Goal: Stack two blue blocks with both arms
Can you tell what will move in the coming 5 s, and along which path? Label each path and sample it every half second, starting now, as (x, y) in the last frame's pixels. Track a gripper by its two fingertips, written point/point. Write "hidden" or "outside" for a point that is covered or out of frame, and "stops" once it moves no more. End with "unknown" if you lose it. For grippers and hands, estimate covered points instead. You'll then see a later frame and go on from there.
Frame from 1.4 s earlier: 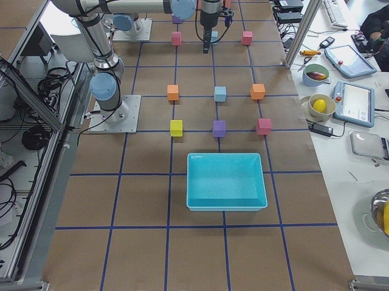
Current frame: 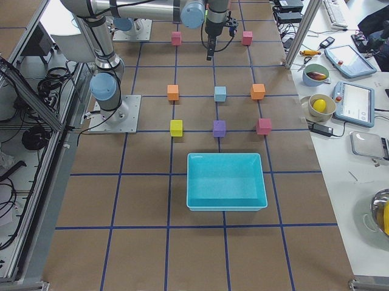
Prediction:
light blue block: (220, 94) (220, 94) (220, 94) (220, 94) (220, 94) (216, 91) (204, 78) (192, 64) (188, 60) (185, 60) (184, 62)
right gripper: (209, 60)/(209, 56) (216, 73)/(216, 68) (222, 86)/(222, 80) (224, 96)/(223, 89) (221, 99)/(220, 92) (217, 95)/(217, 89) (205, 81)/(205, 75) (193, 68)/(193, 62) (188, 63)/(188, 58) (185, 63)/(185, 58) (184, 66)/(184, 60)

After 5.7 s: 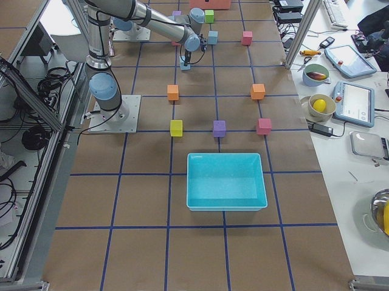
light blue block: (213, 38) (213, 38) (213, 38) (213, 37) (214, 37) (215, 36) (205, 41) (195, 45) (189, 48) (187, 51) (186, 52)
right gripper: (185, 66)/(185, 59) (196, 63)/(196, 57) (207, 60)/(207, 55) (212, 58)/(212, 53) (209, 57)/(209, 52) (207, 55)/(207, 51) (206, 55)/(206, 51) (205, 55)/(205, 50) (204, 54)/(204, 50) (203, 53)/(203, 48) (202, 52)/(202, 47)
left gripper: outside outside outside (213, 37)/(213, 31) (214, 37)/(214, 32) (215, 38)/(215, 33) (205, 43)/(205, 38) (195, 48)/(195, 43) (189, 52)/(189, 46) (187, 54)/(187, 48) (186, 55)/(186, 49)

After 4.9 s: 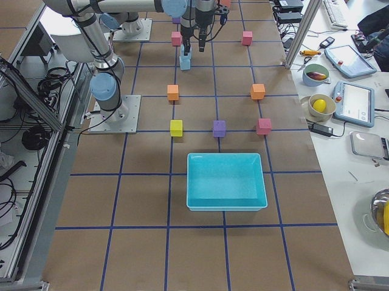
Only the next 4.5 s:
left gripper: (186, 55)/(186, 49) (186, 56)/(186, 50) (186, 57)/(186, 51) (185, 58)/(185, 52) (185, 59)/(185, 52) (185, 55)/(185, 48) (190, 39)/(190, 34) (193, 28)/(193, 24) outside outside

